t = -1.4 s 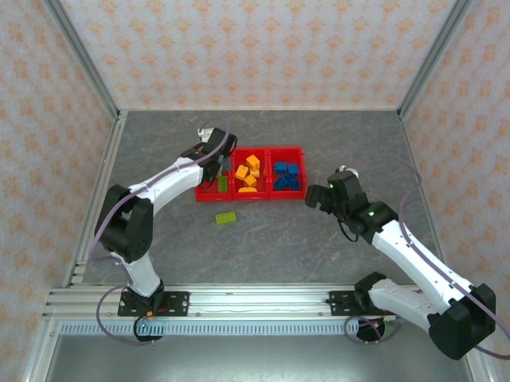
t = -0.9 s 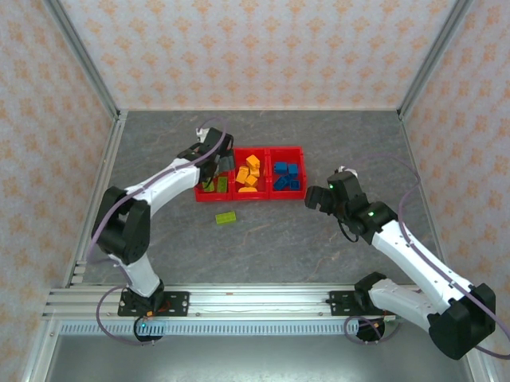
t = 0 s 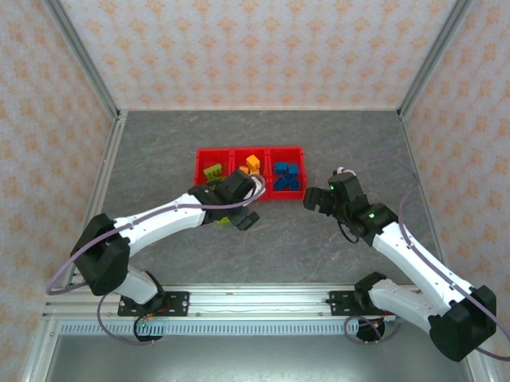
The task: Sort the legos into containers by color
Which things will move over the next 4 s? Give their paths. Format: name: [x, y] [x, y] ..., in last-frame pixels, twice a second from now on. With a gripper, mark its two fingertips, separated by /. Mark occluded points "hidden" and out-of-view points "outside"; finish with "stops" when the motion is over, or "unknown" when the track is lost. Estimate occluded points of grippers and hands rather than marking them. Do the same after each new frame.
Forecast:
green lego brick: [226, 217] hidden hidden hidden hidden [218, 172] stops
robot's left gripper: [232, 193]/[251, 215] [219, 203]/[230, 226] [222, 216]/[228, 230] [224, 209]/[228, 216] [208, 162]/[217, 165] [192, 150]/[221, 155] [148, 191]/[177, 183] [139, 190]/[170, 181] [146, 183]/[175, 179]
robot's right gripper: [311, 195]/[339, 200] [312, 195]/[341, 200] [312, 196]/[340, 201] [313, 195]/[341, 201] [314, 194]/[342, 200] [316, 193]/[345, 199] [342, 183]/[372, 193] [356, 178]/[382, 190] [351, 176]/[378, 185]

